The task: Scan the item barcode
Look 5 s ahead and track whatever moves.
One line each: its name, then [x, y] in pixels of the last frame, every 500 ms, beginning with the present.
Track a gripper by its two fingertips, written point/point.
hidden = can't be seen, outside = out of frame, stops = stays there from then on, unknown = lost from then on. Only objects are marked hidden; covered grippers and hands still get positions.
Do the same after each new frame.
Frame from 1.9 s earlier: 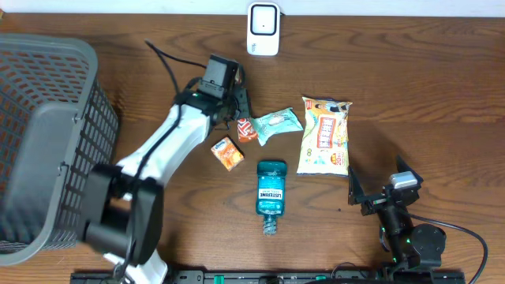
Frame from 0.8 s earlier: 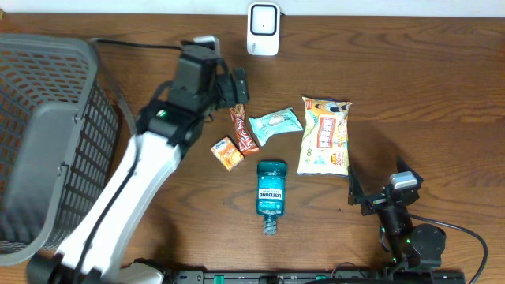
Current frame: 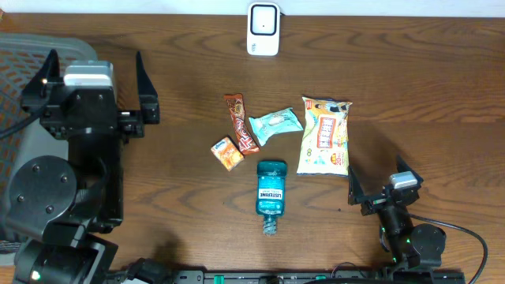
yellow and white snack bag: [324, 136] [324, 136] [324, 136] [324, 136] [324, 136] [324, 136] [324, 136] [324, 136] [324, 136] [326, 136] [335, 137]
robot's left gripper: [58, 53]/[136, 55] [3, 94]/[95, 90] outside/[25, 171] outside/[48, 220] outside/[81, 242] outside/[58, 229] [64, 179]/[124, 172] [76, 177]/[133, 171] [78, 177]/[134, 171] [79, 177]/[134, 172] [95, 187]/[145, 180]
robot's right gripper: [350, 166]/[393, 156] [350, 166]/[393, 156] [350, 166]/[393, 156] [351, 166]/[392, 157] [349, 166]/[383, 159] [343, 164]/[371, 159] [304, 136]/[322, 123] [283, 127]/[284, 127] [272, 116]/[272, 116] [275, 120]/[275, 120] [297, 118]/[300, 119]

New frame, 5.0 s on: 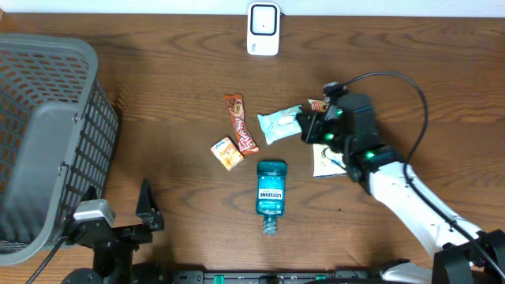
light teal wipes packet: [282, 124] [282, 124] [282, 124] [282, 124] [283, 127] [285, 127] [285, 127] hidden [294, 133] [287, 135] [273, 131]
robot's left gripper: [95, 187]/[145, 180] [102, 193]/[150, 186] [104, 196]/[151, 189] [106, 198]/[152, 190] [112, 208]/[157, 199] [117, 216]/[161, 207] stops
robot's right gripper: [297, 118]/[300, 119] [287, 121]/[305, 128] [287, 127]/[300, 136] [271, 96]/[271, 96] [264, 112]/[264, 112] [287, 148]/[287, 148] [282, 118]/[301, 108] [283, 128]/[297, 117] [297, 134]/[297, 134] [284, 141]/[284, 141] [274, 141]/[274, 141]

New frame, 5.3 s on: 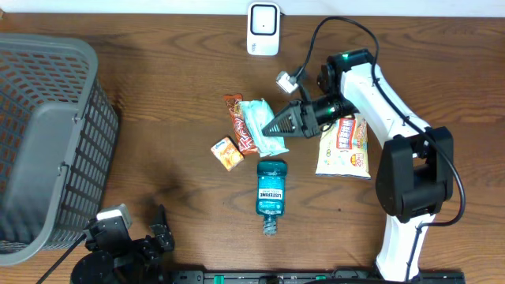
light teal wipes packet: [263, 127] [265, 126] [265, 122] [261, 79] [254, 27] hidden hidden [465, 54] [500, 138] [501, 153] hidden
robot's right gripper: [263, 132]/[263, 132] [265, 124]/[265, 124] [265, 123]/[265, 123] [262, 86]/[262, 86] [255, 22]/[255, 22] [258, 8]/[258, 8] [306, 15]/[306, 15] [481, 47]/[481, 47] outside outside [430, 51]/[472, 77]

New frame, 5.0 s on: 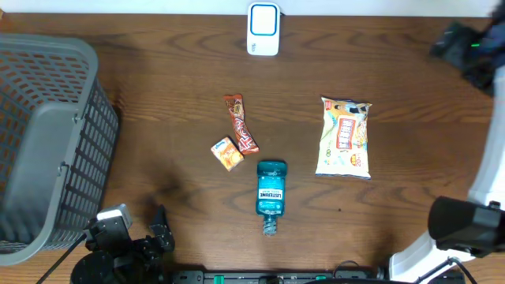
yellow and white snack bag: [344, 138] [344, 138] [344, 138] [322, 140] [297, 142] [265, 144] [272, 136] [271, 136] [271, 136] [278, 136] [279, 129]
robot's right gripper: [430, 51]/[472, 77] [328, 111]/[367, 119] [318, 128]/[350, 132] [336, 143]/[336, 143] [289, 146]/[289, 146] [270, 139]/[272, 139] [254, 134]/[271, 117] [257, 150]/[277, 126] [258, 156]/[278, 135] [279, 140]/[279, 140] [274, 132]/[274, 132]

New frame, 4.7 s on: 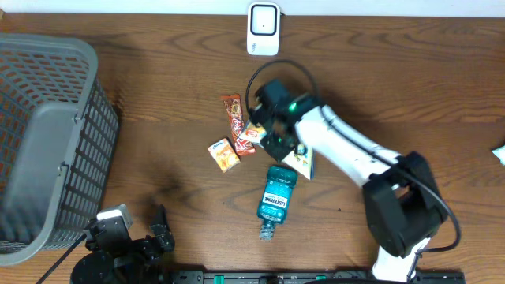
yellow and white snack bag: [281, 139] [277, 123] [276, 119] [254, 125] [234, 141] [233, 141] [239, 137] stops
robot's right gripper: [275, 147]/[275, 147] [274, 125]/[274, 125] [271, 119]/[271, 119] [247, 130]/[247, 130] [220, 146]/[220, 146] [237, 132]/[239, 135] [259, 124]/[266, 128] [252, 126]/[252, 126] [243, 160]/[243, 160] [239, 153]/[252, 145] [251, 131]/[274, 119]

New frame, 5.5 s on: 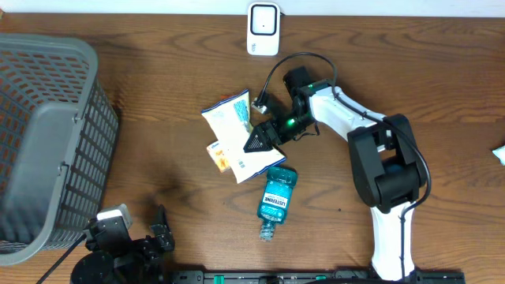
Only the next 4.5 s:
yellow and white snack bag: [241, 137] [256, 127] [269, 118] [272, 117] [272, 118] [267, 123] [282, 101] [289, 89] [296, 90] [295, 77]
small orange packet: [222, 155] [214, 155] [208, 154] stops
robot's right gripper: [245, 150]/[260, 144] [249, 154]/[249, 154] [279, 130]/[279, 130] [271, 122]/[299, 119] [263, 118]/[285, 119] [270, 125]/[270, 125] [289, 97]/[289, 97] [301, 96]/[301, 96] [304, 96]/[304, 96] [293, 79]/[293, 79]

